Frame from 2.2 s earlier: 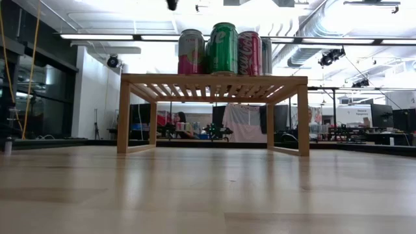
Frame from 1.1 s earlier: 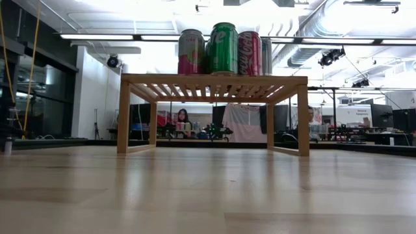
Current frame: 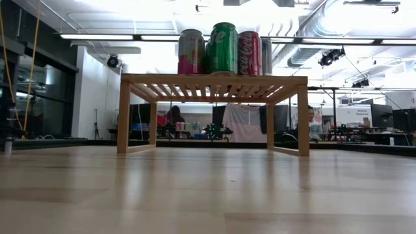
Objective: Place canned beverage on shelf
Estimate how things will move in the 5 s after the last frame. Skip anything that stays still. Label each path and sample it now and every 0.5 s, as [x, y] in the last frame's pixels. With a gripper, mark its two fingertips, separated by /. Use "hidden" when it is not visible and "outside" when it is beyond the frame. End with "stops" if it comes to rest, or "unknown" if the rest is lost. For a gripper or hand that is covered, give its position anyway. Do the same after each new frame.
slim silver beverage can: hidden hidden hidden [301, 16] [298, 25] [294, 33] [286, 42] [274, 53] stops
robot's right gripper: outside outside outside outside outside/[298, 13] [290, 10]/[293, 24] [285, 23]/[285, 36] [274, 36]/[272, 48] [272, 38]/[271, 50] stops

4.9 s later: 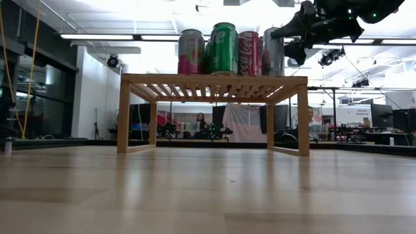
robot's left gripper: outside outside outside outside outside outside outside outside outside [125, 10]/[125, 10] [127, 20]/[127, 20]
robot's right gripper: [271, 36]/[271, 51] [270, 34]/[268, 50] [269, 35]/[268, 51] [269, 35]/[268, 51] [269, 25]/[267, 45] [270, 18]/[268, 38] outside/[270, 17] outside/[269, 12] outside outside outside

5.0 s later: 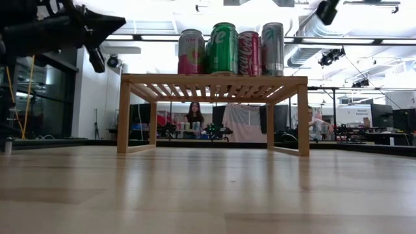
robot's left gripper: [127, 20]/[127, 20] [131, 40]/[131, 39] [132, 54]/[132, 54] [132, 55]/[132, 54] [132, 55]/[132, 54] [132, 55]/[132, 55] [132, 56]/[131, 56] [131, 57]/[131, 56] [122, 52]/[122, 52] [108, 21]/[108, 21] [105, 20]/[104, 20]
robot's right gripper: outside outside [336, 2]/[336, 2] [326, 21]/[326, 21] [325, 47]/[325, 47] [325, 51]/[325, 51] [323, 63]/[323, 63] [324, 57]/[324, 57] stops

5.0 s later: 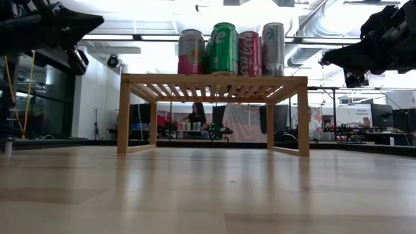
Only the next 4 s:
robot's left gripper: [105, 20]/[104, 20] [102, 10]/[102, 9] [103, 9]/[102, 8] [92, 42]/[91, 42] [87, 41]/[87, 41] stops

